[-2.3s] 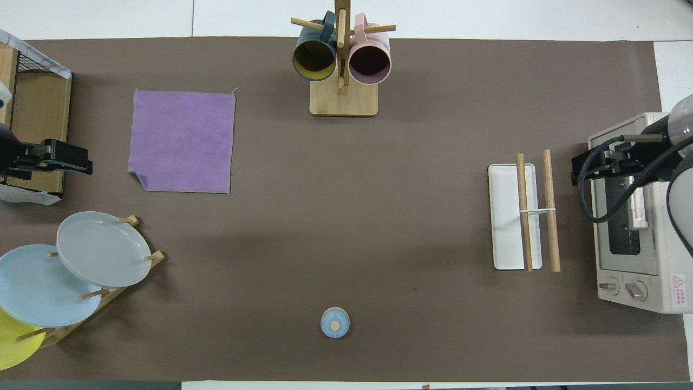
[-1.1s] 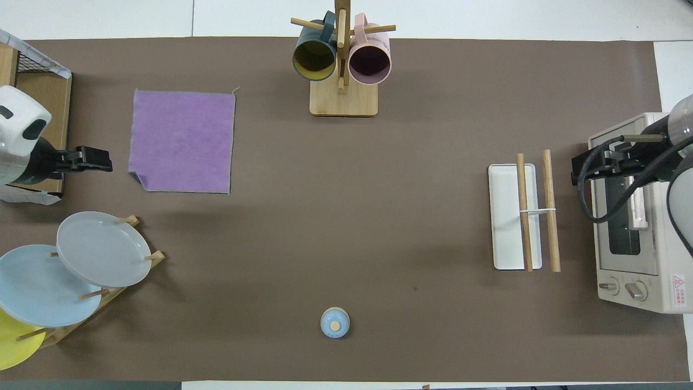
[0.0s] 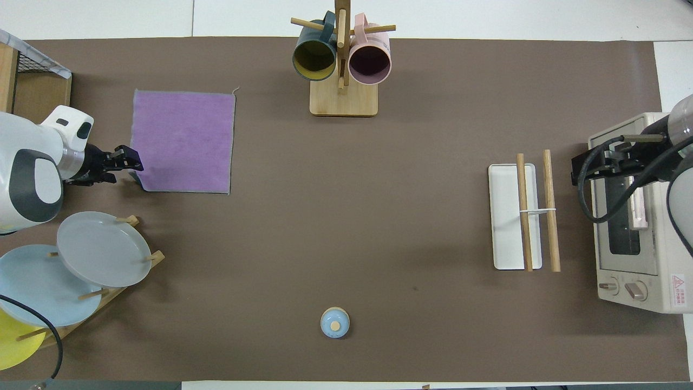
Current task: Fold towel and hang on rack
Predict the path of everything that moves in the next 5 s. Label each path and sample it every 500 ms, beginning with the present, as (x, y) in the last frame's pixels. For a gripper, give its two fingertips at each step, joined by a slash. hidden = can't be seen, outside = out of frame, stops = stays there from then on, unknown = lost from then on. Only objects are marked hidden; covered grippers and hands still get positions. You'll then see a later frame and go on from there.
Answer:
purple and gray towel: (183, 141) (183, 141) (183, 141) (183, 141) (183, 141) (185, 142) (199, 146) (210, 149) stops
robot's left gripper: (139, 165)/(113, 177) (140, 167)/(118, 178) (139, 170)/(124, 178) (135, 173)/(129, 176) (133, 174)/(132, 175) (125, 159)/(124, 159) (220, 182)/(220, 182) (220, 184)/(219, 184) (226, 182)/(194, 173) (189, 161)/(153, 160) (198, 161)/(167, 163)

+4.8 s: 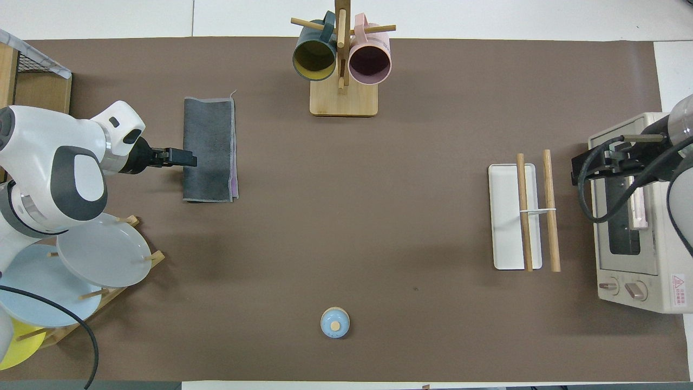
purple and gray towel: (210, 149) (210, 149) (210, 149) (210, 150) (211, 151) (201, 143) (205, 151) (231, 144) (269, 147) (296, 157) (300, 160)
robot's left gripper: (193, 160)/(160, 161) (202, 164)/(172, 166) (202, 166)/(180, 167) (197, 167)/(185, 168) (193, 169)/(192, 170) (183, 147)/(183, 147) (199, 133)/(198, 134) (214, 125)/(214, 126) (252, 122)/(253, 123) (282, 130)/(282, 130) (293, 135)/(293, 136)
robot's right gripper: (636, 179)/(577, 178) (636, 179)/(577, 178) (636, 179)/(577, 178) (636, 179)/(577, 178) (636, 179)/(577, 178) (636, 179)/(577, 178) (590, 179)/(537, 173) (493, 199)/(462, 161) (388, 195)/(382, 138) (337, 199)/(335, 145) (325, 186)/(325, 134)

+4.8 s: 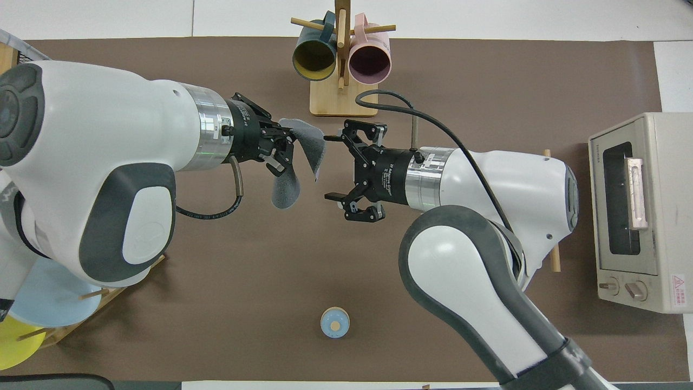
purple and gray towel: (296, 159) (310, 161) (308, 161) (304, 161) (301, 161) (319, 177) (394, 190) (476, 201) (513, 201) (529, 199) (530, 199)
robot's left gripper: (290, 134)/(290, 135) (295, 136)/(296, 137) (295, 136)/(296, 137) (294, 136)/(294, 136) (294, 136)/(295, 137) (286, 126)/(304, 150) (251, 107)/(281, 152) (190, 86)/(206, 139) (154, 94)/(144, 145) (126, 106)/(93, 142) (99, 125)/(49, 145)
robot's right gripper: (330, 193)/(329, 141) (320, 171)/(321, 117) (317, 163)/(319, 110) (305, 151)/(306, 128) (309, 139)/(309, 137) (325, 161)/(324, 159) (413, 180)/(411, 179) (506, 181)/(504, 181) (563, 190)/(561, 190) (587, 195)/(585, 195) (606, 198)/(582, 197)

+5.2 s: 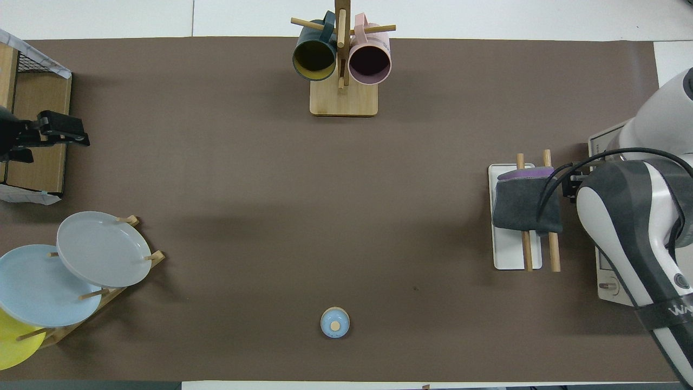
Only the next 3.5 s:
robot's left gripper: (81, 141)/(28, 156) (95, 174)/(40, 181) (89, 177)/(32, 177) (91, 179)/(34, 177) stops
robot's right gripper: (615, 197)/(575, 196) (620, 180)/(565, 179) (617, 168)/(558, 169) (626, 164)/(565, 164) (633, 169)/(573, 168) (631, 169)/(572, 168) (616, 167)/(558, 166) (615, 167)/(557, 166)

